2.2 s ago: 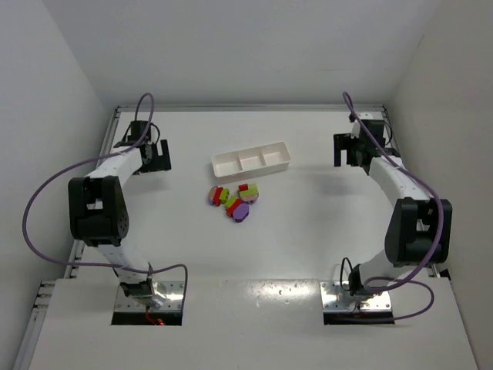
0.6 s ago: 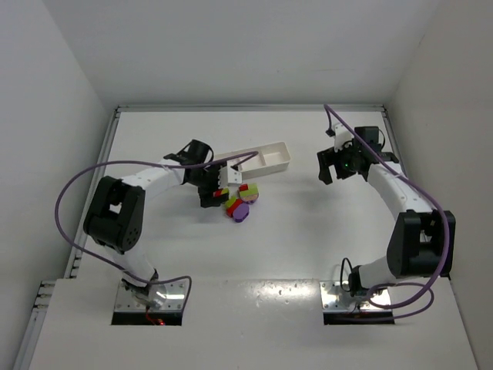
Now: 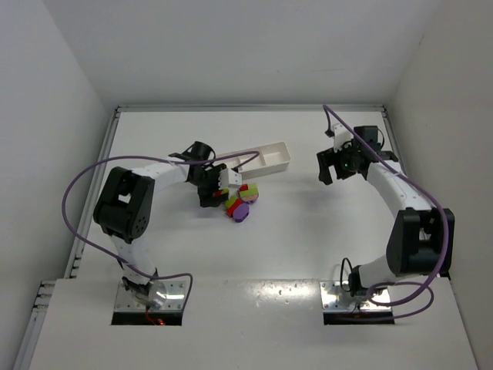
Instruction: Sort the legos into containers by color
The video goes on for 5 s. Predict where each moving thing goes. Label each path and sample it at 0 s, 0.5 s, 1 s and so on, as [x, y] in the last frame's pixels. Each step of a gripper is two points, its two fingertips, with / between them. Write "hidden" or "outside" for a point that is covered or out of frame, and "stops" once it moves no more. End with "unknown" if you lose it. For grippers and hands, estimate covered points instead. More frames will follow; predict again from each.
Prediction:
red curved lego: [218, 196] [217, 200] [233, 189] [236, 185] [237, 183] [238, 187] [241, 186] [245, 183] [247, 180] [250, 175] [251, 172]
lime green lego: [224, 196] [223, 199] [240, 184] [243, 181] [250, 184] [296, 235] [340, 275] stops
robot's left gripper: [216, 187]/[217, 206] [214, 193]/[216, 210] [230, 179]/[235, 197] [233, 177]/[239, 195] [231, 174]/[239, 192] [229, 184]/[237, 200] [236, 184]/[243, 200] [240, 176]/[248, 193] [242, 174]/[250, 190] [244, 168]/[252, 186] [241, 164]/[253, 183]
robot's right gripper: [320, 178]/[341, 168] [291, 173]/[308, 168] [253, 175]/[266, 173] [240, 181]/[250, 178] [248, 179]/[248, 179] [275, 155]/[279, 155] [256, 175]/[263, 173] [244, 182]/[249, 182] [245, 177]/[251, 178] [249, 175]/[252, 176] [248, 173]/[250, 174]

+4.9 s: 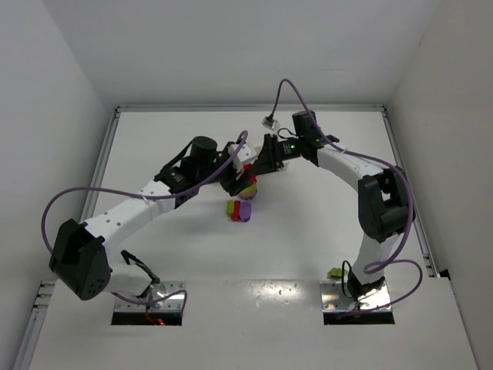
purple lego with printed face: hidden [250, 169] [251, 167] [249, 167] [245, 165] [221, 163] [219, 157] [222, 159] hidden hidden [235, 167]
red curved lego: [250, 173] [256, 168] [258, 165] [255, 165] [258, 160] [278, 138] [277, 149] [279, 151] [276, 157] stops
robot's left gripper: [243, 166]/[252, 183] [233, 162]/[244, 174] [241, 166]/[244, 170] [247, 164]/[249, 167] [247, 162]/[248, 164] [216, 158]/[221, 159] [215, 155]/[222, 156] [219, 154]/[226, 156] [218, 156]/[232, 159] [270, 173]/[275, 186] [306, 230]/[306, 245]
robot's right gripper: [248, 173]/[250, 174] [257, 167]/[258, 167] [257, 165]/[258, 166] [254, 165]/[254, 166] [255, 162]/[256, 162] [275, 136]/[279, 137] [276, 151]/[281, 150] [276, 153]/[282, 151] [269, 155]/[283, 150] [318, 118]/[338, 118] [381, 159]/[399, 171]

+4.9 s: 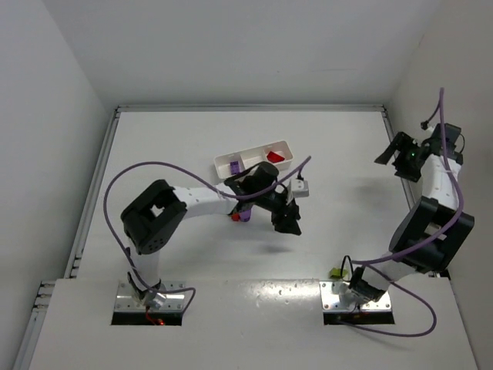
lime green lego: [337, 273] [337, 273] [339, 272] [340, 272] [339, 268] [300, 226] [267, 140] [260, 158] hidden [257, 165] [257, 165]
robot's left gripper: [301, 219]/[301, 233] [326, 262]/[323, 277] [331, 266]/[331, 281] [338, 263]/[338, 278] [336, 267]/[336, 273] [296, 220]/[298, 226] [263, 142]/[268, 145] [254, 160]/[258, 163] [245, 159]/[260, 166] [228, 178]/[230, 195] [215, 209]/[215, 226]
robot's right gripper: [376, 161]/[395, 172] [388, 159]/[405, 172] [394, 160]/[410, 174] [399, 161]/[413, 175] [402, 160]/[416, 175] [382, 150]/[396, 165] [340, 141]/[357, 150] [327, 134]/[346, 138] [308, 145]/[326, 143] [294, 163]/[310, 155] [291, 166]/[306, 157]

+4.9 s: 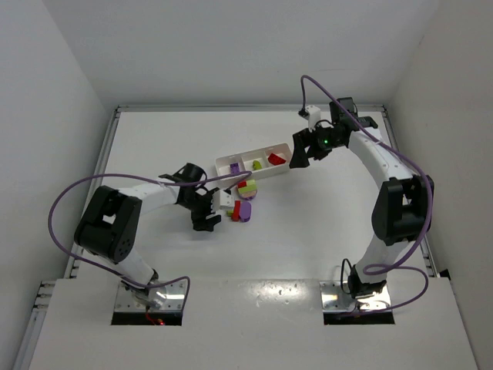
red rectangular lego: [236, 210] [236, 210] [237, 210] [238, 211] [246, 207] [254, 201] [257, 197] [253, 199] [247, 200] [228, 187] [217, 184]
purple rounded lego: [245, 211] [245, 211] [246, 211] [247, 212] [255, 206] [263, 199] [267, 194] [273, 186] [279, 151] [258, 146] [242, 156]
robot's left gripper: [214, 213]/[213, 230] [226, 197]/[226, 215] [230, 195]/[229, 215] [234, 204]/[232, 216] [235, 205]/[235, 218] [249, 195]/[251, 209] [251, 190]/[254, 203] [248, 189]/[252, 203] [238, 195]/[243, 208] [218, 184]/[227, 195] [205, 181]/[216, 190]
robot's right gripper: [291, 166]/[306, 157] [291, 166]/[307, 156] [291, 166]/[307, 156] [292, 167]/[307, 158] [284, 186]/[297, 183] [269, 189]/[277, 193] [264, 192]/[268, 196] [267, 190]/[269, 192] [280, 158]/[284, 159] [257, 146]/[262, 145] [241, 159]/[245, 157]

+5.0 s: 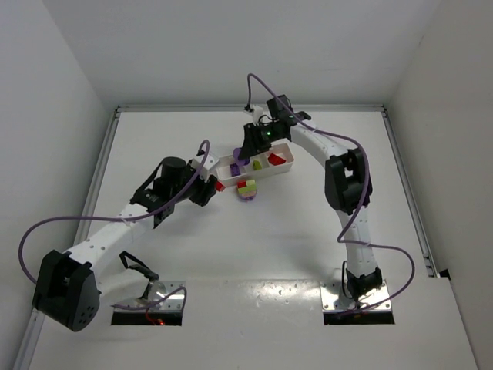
red rectangular lego: [216, 183] [213, 184] [214, 185] [217, 184] [224, 172] [230, 169] [245, 153] [270, 151] [280, 152] stops
purple rounded lego: [241, 156] [229, 166] [228, 171] [228, 171] [228, 171] hidden [228, 171] stops
robot's left gripper: [205, 182]/[215, 191] [201, 183]/[212, 192] [202, 185]/[212, 194] [205, 182]/[215, 191] [215, 171]/[225, 181] [221, 166]/[230, 177] [220, 177]/[229, 188] [232, 154]/[242, 164] [239, 149]/[248, 158] [248, 146]/[256, 155] [253, 150]/[263, 160]
robot's right gripper: [240, 159]/[244, 157] [225, 168]/[232, 166] [227, 160]/[236, 160] [225, 162]/[229, 165] [228, 166]/[230, 170] [228, 173]/[229, 175] [245, 154]/[246, 156] [271, 155]/[276, 154] [281, 157]/[287, 155] [277, 157]/[291, 152] [281, 138]/[297, 133]

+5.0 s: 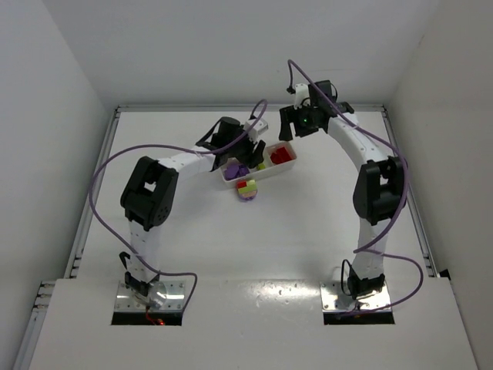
robot's left gripper: [253, 150]/[263, 160] [246, 143]/[260, 154] [206, 148]/[220, 157] [198, 160]/[214, 169] [194, 165]/[211, 173] [194, 166]/[211, 175] [194, 169]/[211, 178] [202, 176]/[217, 186] [229, 180]/[235, 187] [239, 184]/[243, 191] [243, 181]/[248, 188]
robot's right gripper: [281, 138]/[297, 133] [278, 145]/[292, 140] [251, 188]/[259, 180] [246, 199]/[267, 192] [240, 195]/[264, 190] [238, 191]/[262, 186] [243, 194]/[258, 189] [245, 199]/[259, 190] [252, 212]/[258, 194] [254, 206]/[258, 186] [246, 201]/[249, 180]

